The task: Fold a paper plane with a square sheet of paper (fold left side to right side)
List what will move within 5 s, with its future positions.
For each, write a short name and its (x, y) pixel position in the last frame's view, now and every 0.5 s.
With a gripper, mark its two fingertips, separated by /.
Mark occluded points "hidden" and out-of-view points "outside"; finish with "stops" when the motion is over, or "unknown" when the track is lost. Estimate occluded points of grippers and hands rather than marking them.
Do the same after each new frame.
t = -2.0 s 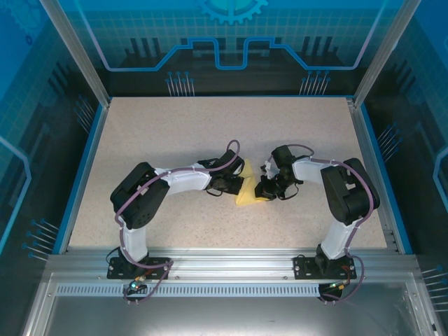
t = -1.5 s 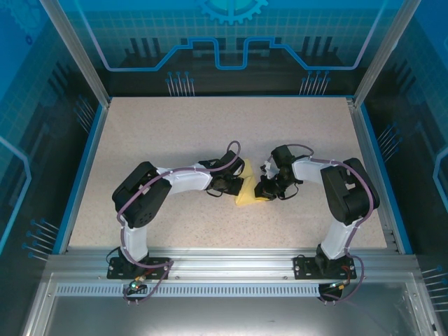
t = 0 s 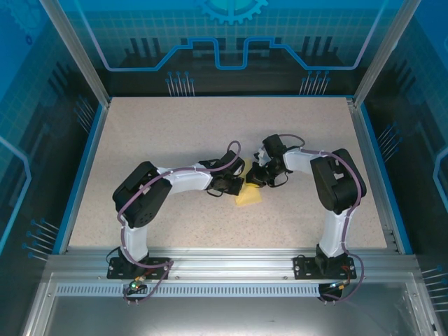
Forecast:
robot's left gripper: (235, 188)/(236, 188) (231, 184)/(237, 186) (238, 188)/(245, 190) (241, 198)/(247, 199) (241, 202)/(246, 203) (240, 206)/(245, 208) (230, 206)/(235, 207) (240, 198)/(246, 199) (241, 203)/(246, 203) stops
robot's right gripper: (246, 184)/(247, 184) (247, 184)/(247, 185) (247, 184)/(247, 185) (247, 184)/(248, 185) (247, 184)/(248, 185) (247, 186)/(247, 186) (247, 186)/(247, 186) (246, 186)/(247, 186) (248, 182)/(248, 182) (244, 193)/(245, 193) (242, 195)/(243, 195)

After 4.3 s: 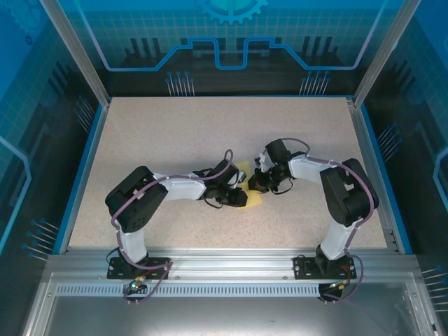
yellow paper sheet: (245, 186) (245, 186) (245, 186) (243, 184) (243, 183) (244, 182) (245, 180) (245, 177) (245, 174) (254, 136) (242, 134)
robot's left gripper: (240, 203)/(245, 204) (240, 203)/(244, 204) (240, 203)/(243, 204) (238, 204)/(242, 205) (230, 212)/(235, 213) (223, 189)/(237, 189) (236, 184)/(239, 184) (234, 185)/(237, 185) (221, 180)/(235, 180) (219, 160)/(233, 158) (239, 156)/(244, 156)
robot's right gripper: (248, 190)/(248, 190) (243, 195)/(243, 195) (243, 194)/(244, 194) (252, 181)/(252, 181) (252, 175)/(254, 176) (263, 166)/(272, 169) (258, 179)/(267, 182) (245, 178)/(252, 180) (245, 178)/(245, 178) (258, 141)/(258, 141) (248, 141)/(249, 141)

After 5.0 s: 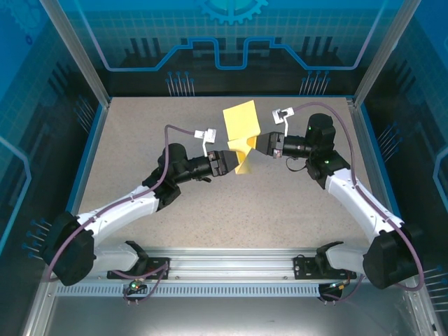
yellow paper sheet: (242, 134) (244, 137) (235, 145) (230, 160) (228, 179) stops
robot's left gripper: (239, 156)/(244, 156) (241, 156)/(242, 156) (237, 160)/(238, 161) (215, 182)/(216, 182) (229, 187)/(240, 191) (213, 175)/(235, 173) (198, 185)/(215, 176) (199, 183)/(216, 174) (202, 187)/(219, 179) (210, 185)/(225, 177) (215, 186)/(227, 178)
robot's right gripper: (248, 141)/(248, 141) (248, 142)/(249, 142) (277, 147)/(297, 149) (292, 180)/(316, 186) (293, 180)/(316, 187) (266, 174)/(283, 178) (228, 155)/(242, 158) (225, 160)/(239, 164) (226, 163)/(241, 166) stops

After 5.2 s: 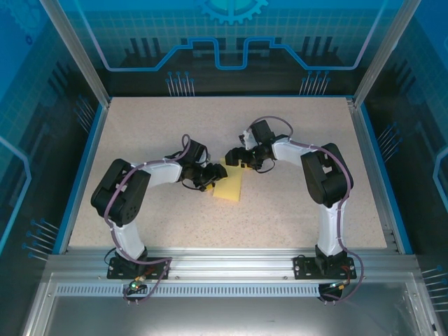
robot's left gripper: (215, 185)/(226, 178) (220, 181)/(227, 177) (220, 184)/(223, 182) (222, 186)/(223, 185) (224, 186)/(225, 185) (225, 186)/(225, 186) (224, 187)/(225, 186) (210, 180)/(219, 174) (227, 160)/(235, 156) (232, 171)/(240, 168) (233, 171)/(241, 169)
robot's right gripper: (226, 164)/(241, 166) (226, 164)/(241, 166) (226, 165)/(241, 166) (235, 166)/(251, 162) (231, 215)/(243, 199) (223, 207)/(230, 193) (226, 198)/(226, 198) stops

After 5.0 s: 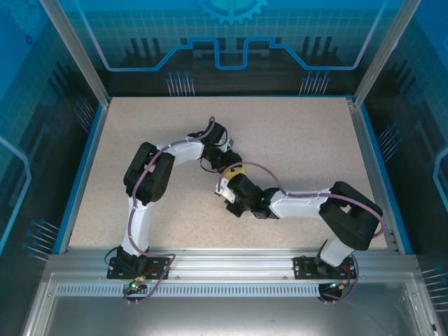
robot's right gripper: (228, 198)/(228, 198) (235, 187)/(235, 187) (239, 189)/(239, 189) (241, 188)/(241, 188) (240, 188)/(240, 188) (240, 188)/(240, 188) (242, 185)/(242, 185) stops

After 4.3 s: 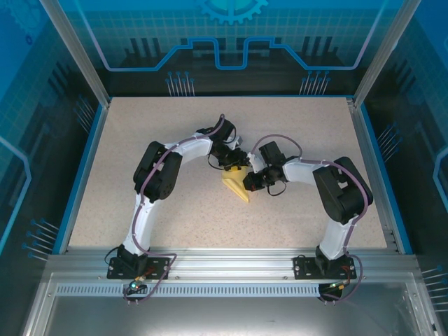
robot's left gripper: (240, 170)/(248, 168) (240, 170)/(247, 168) (240, 170)/(248, 168) (231, 168)/(243, 165) (218, 154)/(229, 150) (230, 177)/(239, 172) (233, 182)/(242, 177) (230, 188)/(239, 183) stops
robot's right gripper: (244, 186)/(244, 186) (244, 186)/(244, 186) (245, 187)/(245, 187) (245, 186)/(245, 186) (244, 186)/(244, 186) (244, 186)/(244, 186) (244, 186)/(244, 186) (244, 186)/(244, 186) (244, 185)/(248, 184) (242, 195)/(246, 195) (242, 196)/(245, 197)

